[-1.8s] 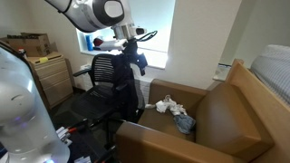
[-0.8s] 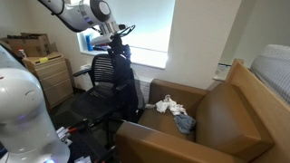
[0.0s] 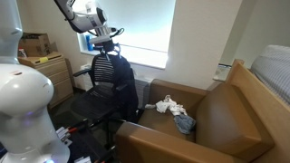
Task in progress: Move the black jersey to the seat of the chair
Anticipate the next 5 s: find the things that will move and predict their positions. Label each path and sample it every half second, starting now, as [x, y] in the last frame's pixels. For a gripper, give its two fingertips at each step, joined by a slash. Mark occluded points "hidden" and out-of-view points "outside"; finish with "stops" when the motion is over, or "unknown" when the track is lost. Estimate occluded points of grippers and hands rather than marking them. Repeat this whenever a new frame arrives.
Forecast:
gripper: [120, 58]/[109, 60] [120, 58]/[109, 60] [116, 66]/[105, 66] [120, 66]/[111, 68] [122, 71]/[112, 72] [128, 75]/[119, 73] [129, 73]/[120, 71] [129, 77]/[120, 75] [129, 79]/[121, 78] [126, 80]/[122, 79] [124, 80]/[124, 80]

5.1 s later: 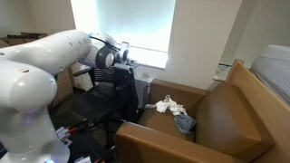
black jersey: [126, 88] [125, 86] [123, 78] [115, 64] [101, 46] [91, 39] [80, 32] [71, 26] [68, 23] [65, 28] [72, 46]
gripper: [124, 80]/[124, 80] [125, 64]/[125, 64] [118, 40]/[118, 40] [104, 19]/[104, 19] outside outside outside outside outside outside outside

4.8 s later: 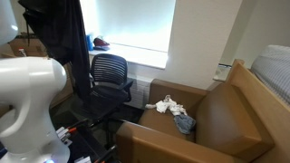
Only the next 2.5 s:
black jersey: [64, 37] [83, 59] [101, 80] [104, 93] [105, 99] [105, 102]
gripper: outside outside [97, 29]/[97, 29] [101, 61]/[101, 61] [102, 85]/[102, 85] [99, 78]/[97, 77]

